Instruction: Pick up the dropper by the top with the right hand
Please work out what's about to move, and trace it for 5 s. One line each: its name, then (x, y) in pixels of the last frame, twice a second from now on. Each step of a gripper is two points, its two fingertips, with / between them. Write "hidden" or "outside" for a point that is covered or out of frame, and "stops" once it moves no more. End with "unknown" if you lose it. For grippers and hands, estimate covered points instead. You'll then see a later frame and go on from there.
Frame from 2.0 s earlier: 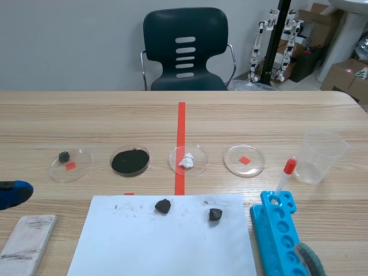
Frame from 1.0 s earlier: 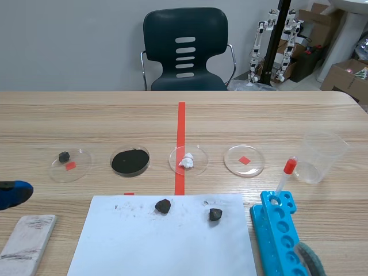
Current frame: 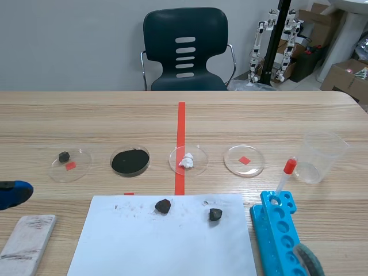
right gripper: (297, 247)/(367, 170) (297, 247)/(367, 170) (294, 244)/(365, 167) (284, 228)/(354, 159) (299, 217)/(364, 169) (289, 209)/(347, 172) (278, 191)/(333, 157) (266, 180)/(318, 147) (267, 175)/(308, 148) (275, 170)/(298, 154) (283, 165)/(291, 159)

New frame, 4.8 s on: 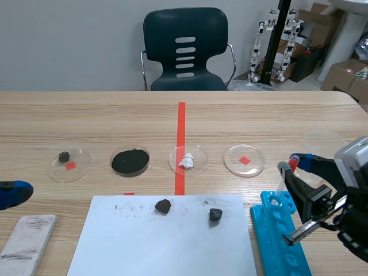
clear plastic dropper with red top: (285, 179) (285, 180) (285, 177) (300, 169) (311, 158) (322, 148) (326, 146) stops
right gripper: (282, 166)/(292, 158) (285, 163)/(289, 160) (286, 160)/(290, 157) (302, 150)/(308, 144) (314, 134)/(320, 127) (325, 121)/(333, 113) (329, 119)/(337, 111) stops

